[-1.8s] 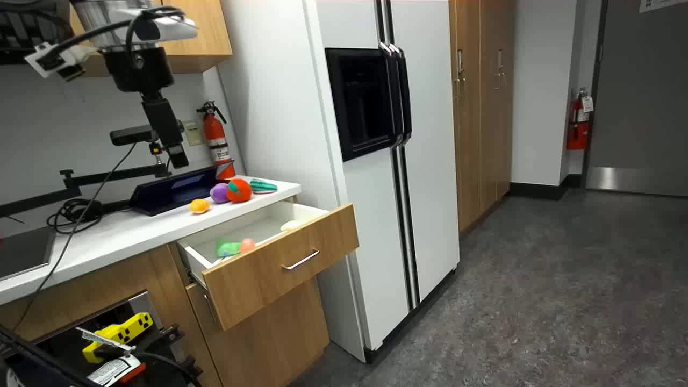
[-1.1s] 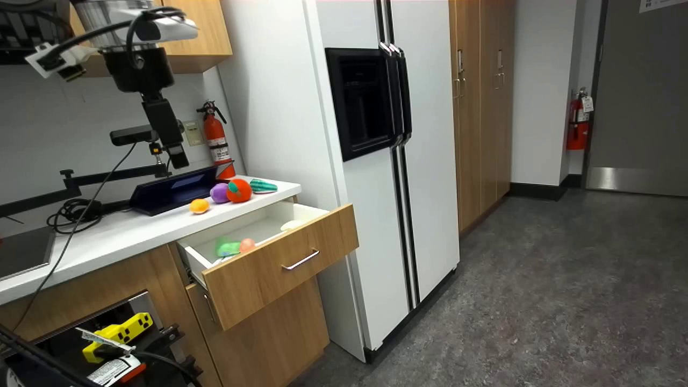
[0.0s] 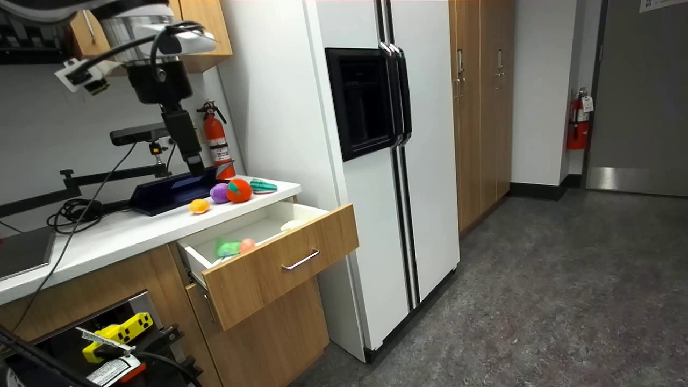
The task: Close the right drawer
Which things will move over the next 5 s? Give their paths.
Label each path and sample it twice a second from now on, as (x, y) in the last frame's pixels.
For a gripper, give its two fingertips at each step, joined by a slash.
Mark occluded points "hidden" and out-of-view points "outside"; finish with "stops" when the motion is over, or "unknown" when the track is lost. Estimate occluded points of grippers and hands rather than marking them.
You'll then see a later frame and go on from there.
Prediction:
gripper: (199, 174)/(190, 160) (236, 202)/(225, 188) (237, 204)/(226, 191) (264, 217)/(249, 203) (295, 229)/(277, 217) (303, 229)/(284, 218) (316, 237)/(297, 225) (335, 249)/(316, 236) (334, 252)/(322, 244) (320, 250)/(319, 249) (310, 246)/(310, 246)

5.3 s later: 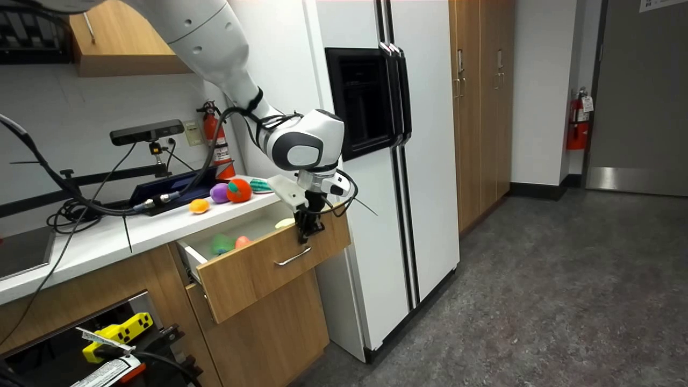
wooden drawer with metal handle: (268, 255) (257, 250) (247, 244) (241, 240) stops
gripper: (302, 243)/(302, 243) (285, 246)/(285, 246) (262, 242)/(262, 241) (250, 237)/(249, 237) (253, 226)/(253, 226) (248, 206)/(248, 205) (250, 183)/(250, 183) (257, 166)/(257, 166) (261, 168)/(245, 164) (265, 166)/(236, 159) (265, 166)/(236, 159)

